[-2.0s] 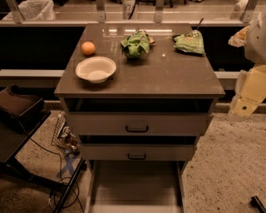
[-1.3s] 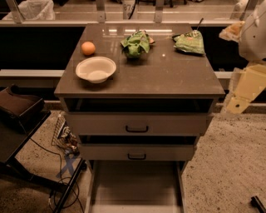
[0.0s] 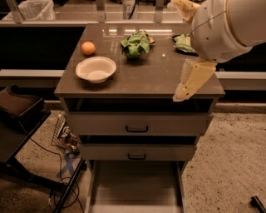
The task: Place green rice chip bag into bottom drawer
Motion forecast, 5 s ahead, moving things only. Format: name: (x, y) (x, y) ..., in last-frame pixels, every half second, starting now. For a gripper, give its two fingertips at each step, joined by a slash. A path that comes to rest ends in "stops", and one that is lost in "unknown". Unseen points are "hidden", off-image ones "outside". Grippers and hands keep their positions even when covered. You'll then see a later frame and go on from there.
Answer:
robot gripper: (168, 4)/(176, 99) (160, 14)/(169, 89) (157, 18)/(165, 83) (155, 20)/(164, 81) (152, 12)/(155, 69) (152, 1)/(151, 55) (148, 4)/(144, 57) (147, 7)/(141, 58) (146, 10)/(138, 60) (143, 18)/(137, 56) (140, 27)/(135, 52)

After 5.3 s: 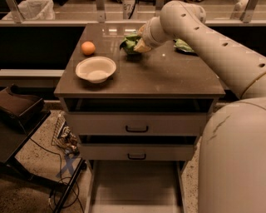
green rice chip bag: (134, 44) (137, 36) (141, 28) (150, 21) (172, 24) (197, 39) (239, 73) (253, 94) (249, 99) (231, 125) (214, 151)
robot gripper: (138, 32)/(135, 50) (141, 24)/(138, 42) (145, 15)/(142, 34) (155, 6)/(152, 27) (179, 6)/(174, 30) (206, 20)/(199, 46) (256, 55)/(249, 82) (264, 77)/(264, 103) (264, 83)/(264, 108) (246, 110)/(247, 133) (226, 136)/(229, 158)

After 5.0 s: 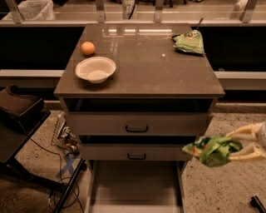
green rice chip bag: (214, 151) (202, 161) (191, 171) (172, 177) (158, 181) (152, 184) (148, 185) (148, 184) (148, 183) (150, 189) (152, 199)
robot gripper: (226, 136)/(229, 158) (214, 147)/(217, 167) (202, 157)/(206, 176) (180, 164)/(183, 180) (165, 171)/(165, 184) (158, 174)/(158, 186) (154, 176)/(153, 187) (154, 175)/(153, 186) (153, 174)/(152, 186) (153, 171)/(152, 191) (156, 164)/(155, 203)

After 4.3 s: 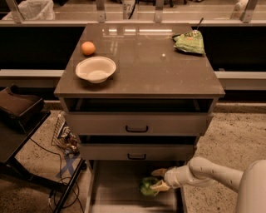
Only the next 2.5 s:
green rice chip bag: (150, 186) (151, 196) (152, 199) stops
robot gripper: (152, 173)/(150, 188) (155, 166)/(154, 199) (167, 162)/(163, 201) (192, 159)/(180, 197) (220, 155)/(199, 194) (235, 153)/(209, 193)

